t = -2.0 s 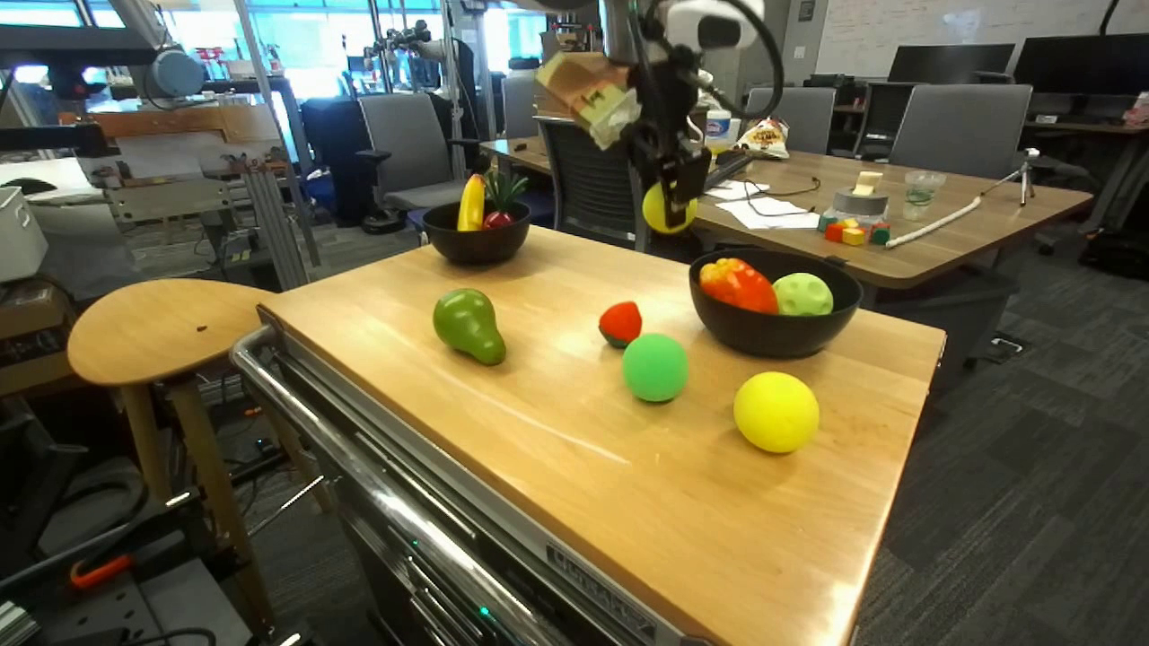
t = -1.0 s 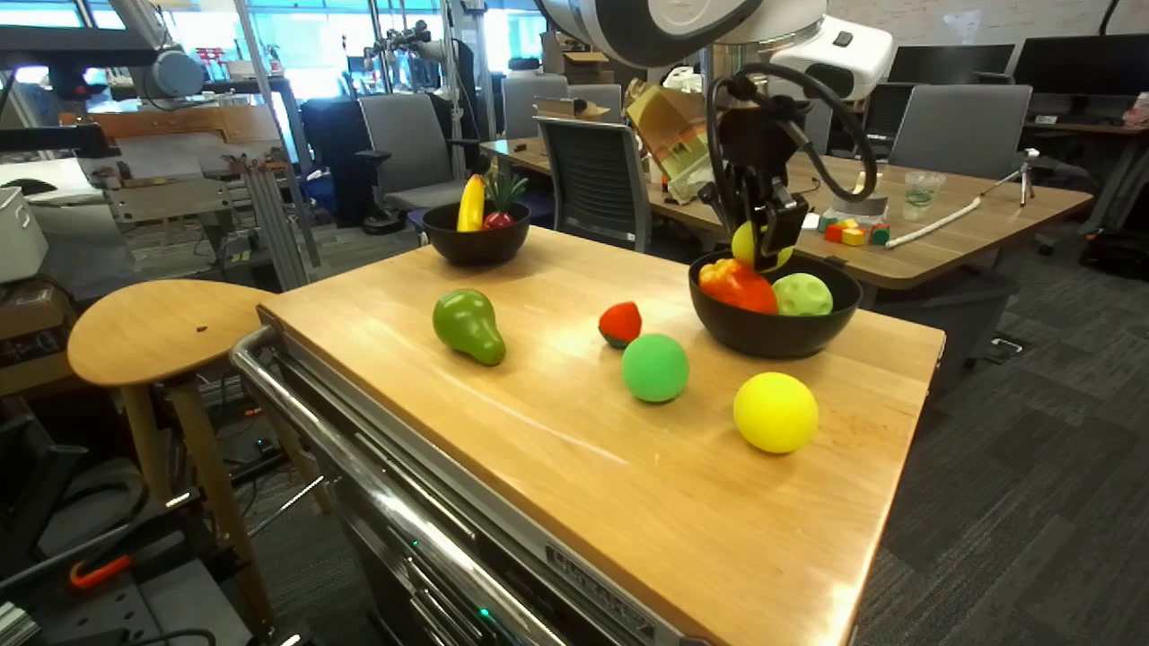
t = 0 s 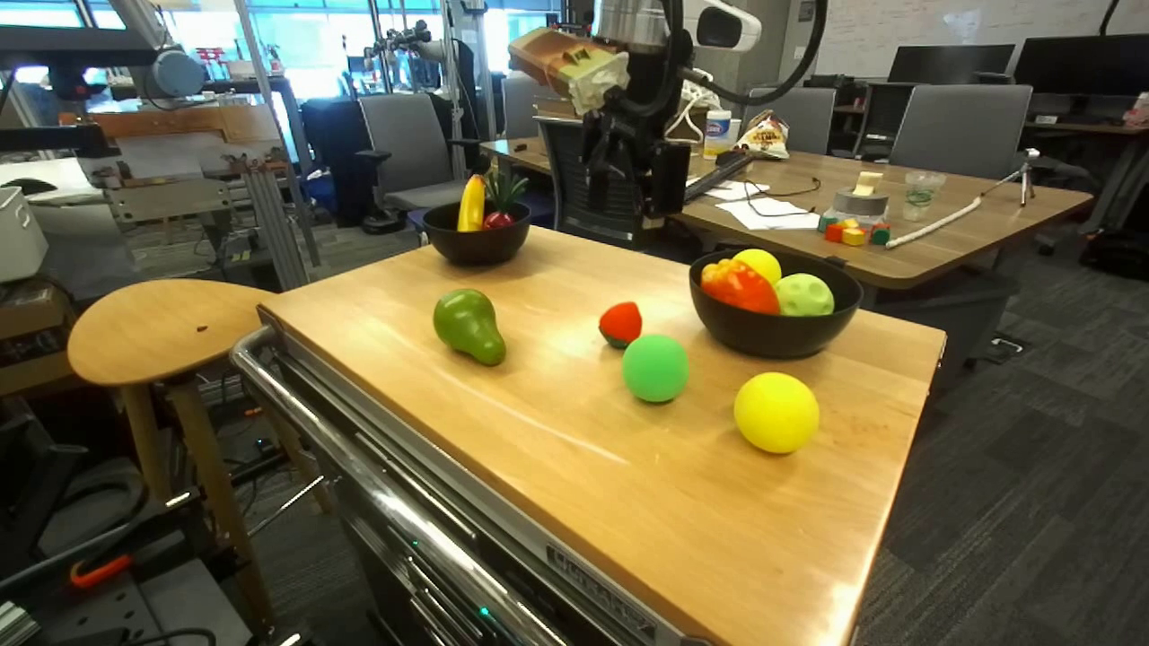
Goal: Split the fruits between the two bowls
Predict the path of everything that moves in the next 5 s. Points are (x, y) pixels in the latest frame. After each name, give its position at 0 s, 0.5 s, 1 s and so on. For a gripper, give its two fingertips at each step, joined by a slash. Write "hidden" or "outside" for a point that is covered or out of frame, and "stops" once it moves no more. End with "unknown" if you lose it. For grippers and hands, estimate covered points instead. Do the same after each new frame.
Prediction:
red strawberry: (621, 325) (621, 325) (621, 325) (615, 320) (545, 244) (478, 177) (455, 219) (447, 233) (447, 233) hidden hidden
gripper: (642, 249)/(599, 216) (653, 280)/(609, 245) (644, 328)/(601, 290) (632, 353)/(604, 328) (602, 274)/(579, 257) (490, 191)/(469, 178) (480, 220)/(454, 198) (491, 190)/(460, 167) (506, 182)/(468, 167) (510, 277)/(470, 260) (484, 350)/(446, 328)

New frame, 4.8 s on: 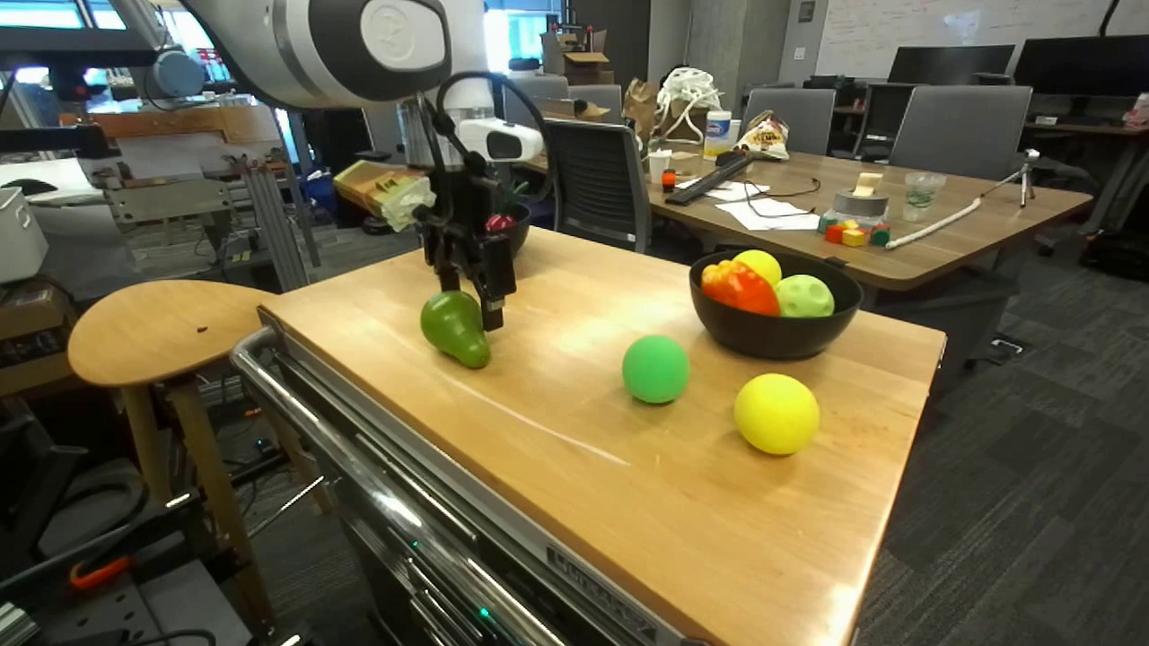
green pear-shaped avocado: (454, 328) (439, 334) (418, 338) (384, 353) (341, 375) (352, 406) stops
gripper: (493, 326)/(454, 304) (482, 351)/(444, 331) (468, 353)/(430, 335) (433, 334)/(388, 319) (415, 365)/(369, 348) (407, 393)/(361, 374) (399, 373)/(352, 356) (354, 365)/(304, 346) (365, 400)/(317, 374) (383, 409)/(346, 388) (384, 406)/(347, 385)

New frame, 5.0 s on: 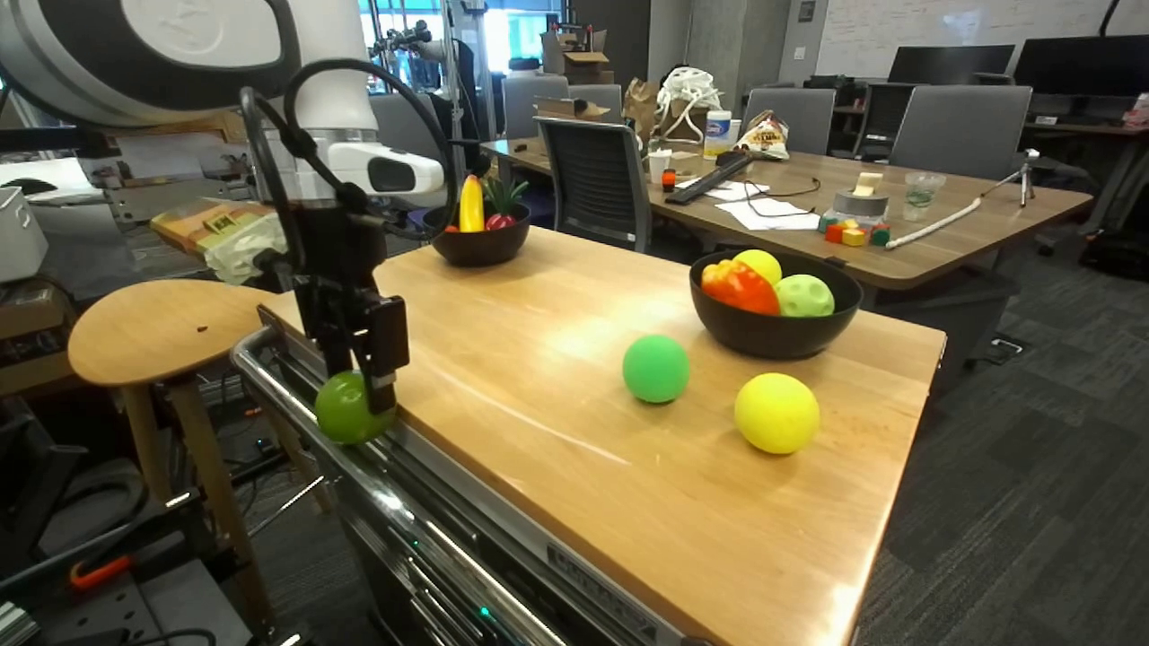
red strawberry: (447, 233) (447, 233) (447, 233) (447, 233) (423, 231) (413, 230) (419, 230) (427, 230) (478, 236) (496, 240) (497, 242)
green pear-shaped avocado: (356, 407) (380, 250) (524, 121) (554, 193) (508, 193) (481, 167) (470, 178) (464, 209) (510, 225) (531, 229) (537, 230)
black bowl: (478, 233) (478, 233) (478, 233) (478, 233) (449, 229) (438, 228) (444, 228) (452, 228) (504, 235) (523, 239) (526, 240)
yellow banana: (472, 206) (472, 206) (472, 206) (472, 206) (447, 204) (436, 203) (439, 204) (444, 206) (496, 208) (516, 208) (519, 208)
gripper: (384, 406)/(347, 385) (405, 249)/(367, 223) (569, 110)/(528, 90) (573, 193)/(542, 178) (522, 197)/(493, 186) (498, 155)/(468, 146) (470, 173)/(440, 165) (467, 214)/(438, 206) (528, 228)/(499, 221) (543, 230)/(503, 220) (492, 187)/(437, 179)

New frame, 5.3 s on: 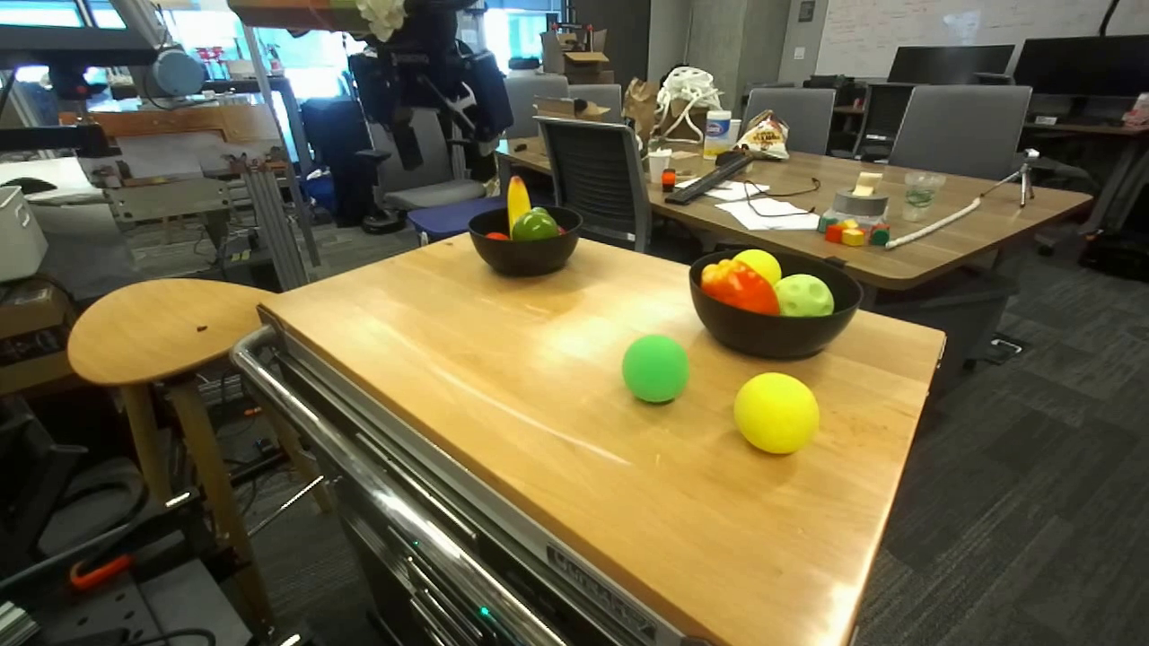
green ball: (655, 368) (655, 368) (655, 368) (655, 368) (655, 368) (656, 368) (660, 366) (665, 355) (654, 218) (728, 112) (765, 174)
gripper: (487, 178)/(418, 170) (506, 206)/(436, 194) (580, 252)/(492, 227) (578, 300)/(491, 270) (633, 318)/(546, 284) (707, 355)/(622, 322) (723, 372)/(644, 338) (696, 364)/(655, 344) (673, 203)/(639, 192) (762, 104)/(720, 105) (831, 186)/(786, 185)

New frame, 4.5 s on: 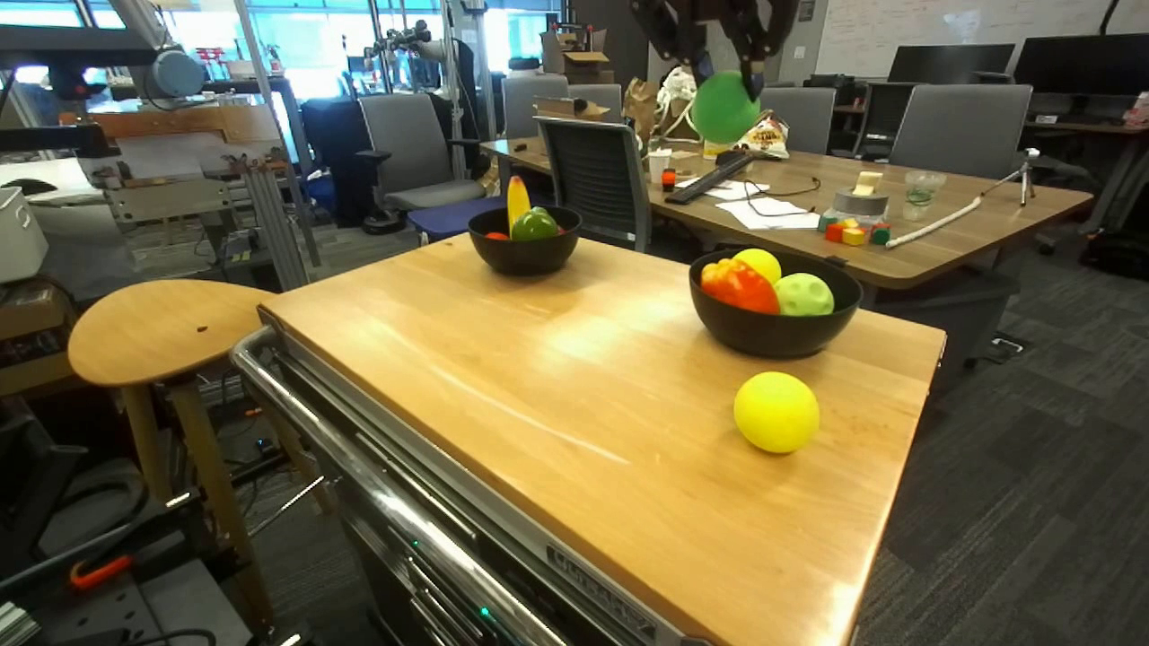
green ball: (725, 108) (763, 170) (796, 228) (800, 259) (805, 290) (806, 298) (806, 298) (806, 298) hidden hidden (806, 298)
gripper: (754, 98)/(713, 98) (829, 182)/(785, 181) (825, 219)/(769, 212) (812, 233)/(721, 220) (757, 256)/(635, 242) (743, 256)/(619, 239) (834, 346)/(696, 314) (870, 380)/(737, 349) (874, 416)/(771, 391) (843, 429)/(804, 418) (873, 399)/(771, 372)

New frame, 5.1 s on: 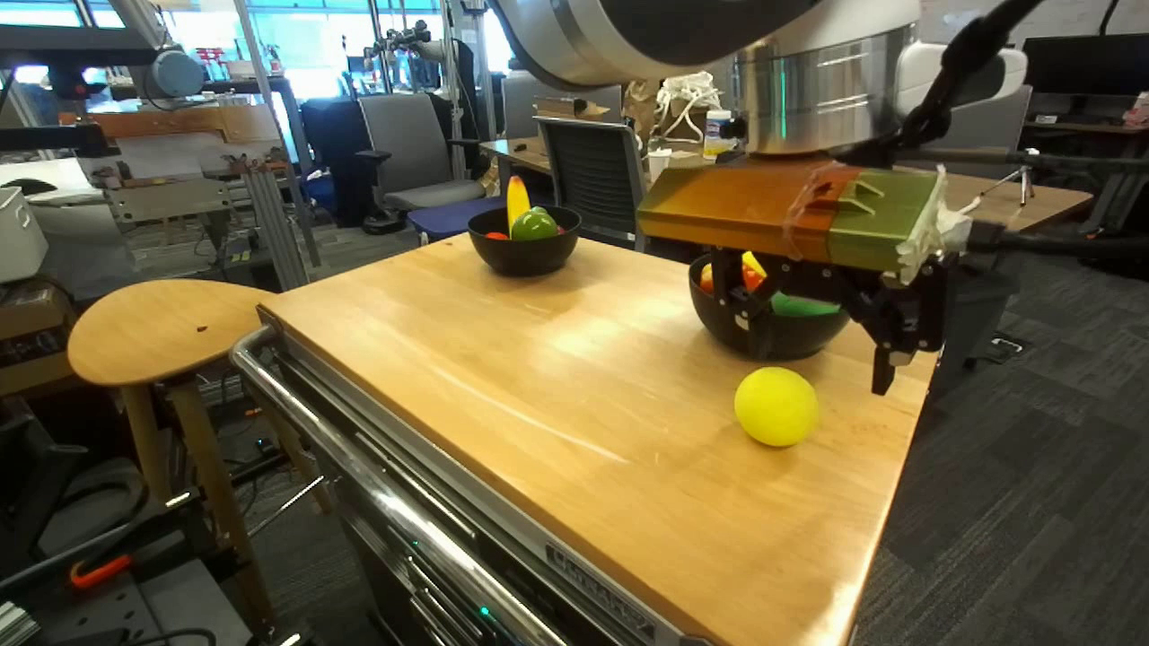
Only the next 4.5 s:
yellow ball: (776, 407) (775, 406) (774, 406) (768, 397) (664, 266) (523, 163) (482, 167) (513, 197) (505, 206) (499, 214)
gripper: (876, 389)/(766, 360) (868, 369)/(749, 336) (839, 415)/(733, 377) (807, 422)/(743, 397) (685, 278)/(642, 264) (521, 157)/(486, 151) (492, 169)/(462, 166) (535, 203)/(505, 202) (540, 200)/(485, 198) (520, 180)/(463, 178)

